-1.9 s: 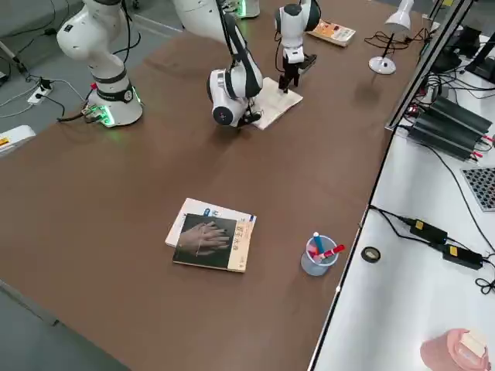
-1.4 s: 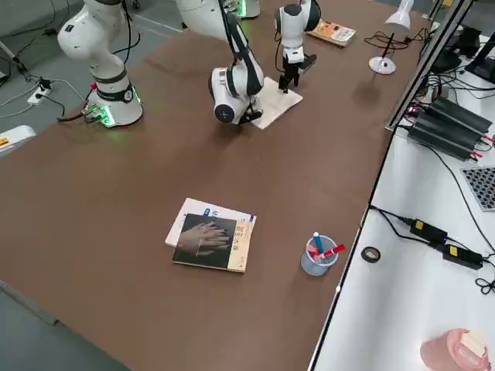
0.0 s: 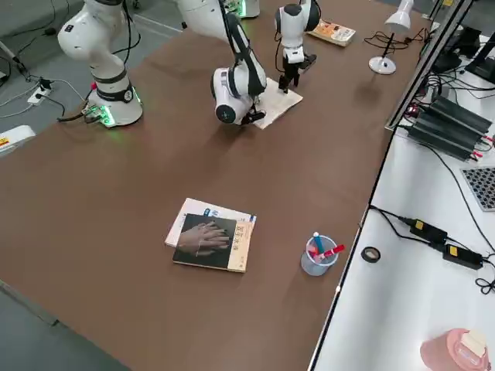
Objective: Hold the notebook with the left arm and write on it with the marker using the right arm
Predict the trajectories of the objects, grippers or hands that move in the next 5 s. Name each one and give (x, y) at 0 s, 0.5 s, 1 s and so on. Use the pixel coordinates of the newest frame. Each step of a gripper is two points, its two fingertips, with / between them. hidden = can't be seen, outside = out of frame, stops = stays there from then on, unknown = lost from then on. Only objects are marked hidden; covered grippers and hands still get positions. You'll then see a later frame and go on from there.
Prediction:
white marker pen: (254, 104) hidden hidden hidden (239, 117) (240, 140) (241, 164) (239, 170) (238, 176) (237, 182) (237, 182)
left gripper: (251, 107)/(254, 103) (246, 100)/(250, 96) (242, 101)/(246, 97) (238, 107)/(242, 103) (235, 120)/(239, 115) (236, 143)/(240, 138) (237, 166)/(241, 161) (236, 172)/(239, 167) (235, 179)/(238, 174) (234, 185)/(237, 180) (232, 185)/(239, 178)
right gripper: (282, 90)/(285, 92) (282, 90)/(285, 92) (282, 90)/(285, 92) (282, 90)/(285, 92) (284, 87)/(288, 90) (290, 82)/(294, 84) (296, 76)/(300, 78) outside outside outside outside

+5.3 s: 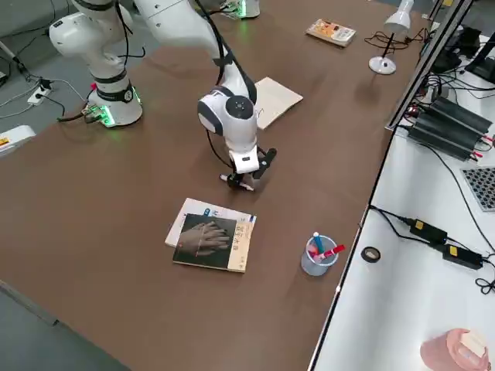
left gripper: (231, 185)/(240, 176) (241, 173)/(250, 162) (252, 152)/(261, 140) (262, 117)/(272, 104) (265, 83)/(277, 70) (258, 49)/(273, 37) (253, 24)/(271, 13) (262, 34)/(279, 22) stops

